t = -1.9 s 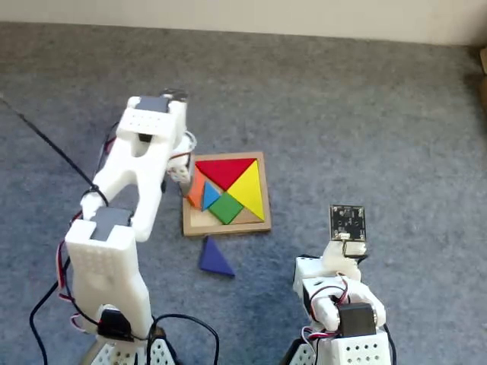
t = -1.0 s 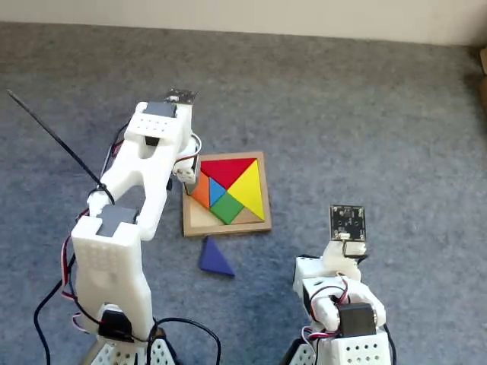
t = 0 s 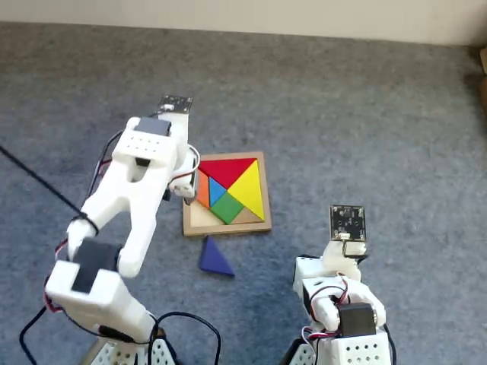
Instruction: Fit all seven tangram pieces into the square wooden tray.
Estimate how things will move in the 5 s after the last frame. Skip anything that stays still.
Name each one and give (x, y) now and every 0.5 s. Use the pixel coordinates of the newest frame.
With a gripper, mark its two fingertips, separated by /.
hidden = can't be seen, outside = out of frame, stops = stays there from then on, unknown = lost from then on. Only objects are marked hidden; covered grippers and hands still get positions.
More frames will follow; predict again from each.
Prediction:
left gripper: (188, 205)/(166, 201) (164, 207)/(142, 205) (139, 210)/(118, 209) (126, 211)/(105, 211) (111, 211)/(91, 212) stops
right gripper: (304, 256)/(308, 256) (303, 240)/(308, 240) (303, 225)/(308, 224) (271, 217)/(278, 213) (212, 251)/(228, 239) (205, 266)/(227, 250) (205, 266)/(223, 252) (205, 265)/(220, 252) (205, 260)/(220, 247) (205, 235)/(220, 222) (202, 223)/(217, 210)

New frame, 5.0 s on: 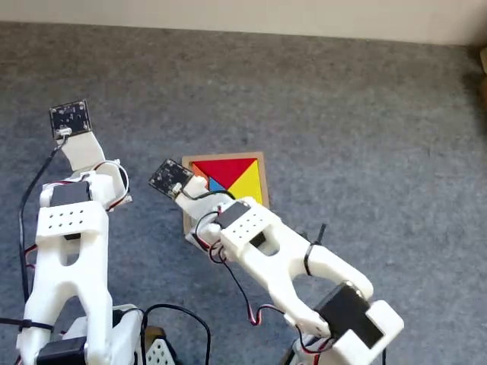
left gripper: (110, 211)/(91, 212) (110, 211)/(91, 212) (110, 211)/(91, 212) (110, 211)/(91, 212) (110, 211)/(91, 212) (110, 211)/(91, 212) (110, 211)/(91, 212) (110, 211)/(91, 212) (110, 211)/(91, 212) (112, 201)/(97, 202) (115, 189)/(104, 190)
right gripper: (202, 223)/(217, 210) (201, 221)/(216, 208) (204, 220)/(220, 207) (210, 224)/(223, 211) (210, 226)/(221, 215) (214, 217)/(224, 208) (215, 216)/(224, 207) (212, 217)/(222, 208) (212, 217)/(222, 208) (221, 208)/(229, 201) (231, 198)/(237, 193)

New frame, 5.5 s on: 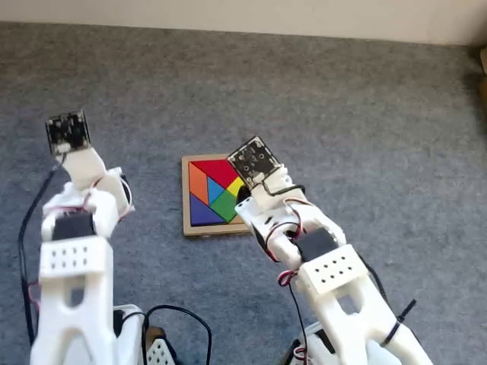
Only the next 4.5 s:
left gripper: (118, 177)/(112, 178) (127, 173)/(122, 174) (145, 172)/(140, 172) (159, 173)/(156, 172) (165, 190)/(161, 189) (165, 229)/(160, 229) (141, 256)/(137, 256) (138, 260)/(133, 260) stops
right gripper: (241, 188)/(246, 186) (255, 178)/(260, 176) (265, 167)/(270, 166) (294, 163)/(299, 163) (310, 177)/(315, 177) (307, 218)/(311, 217) (304, 256)/(309, 256) stops

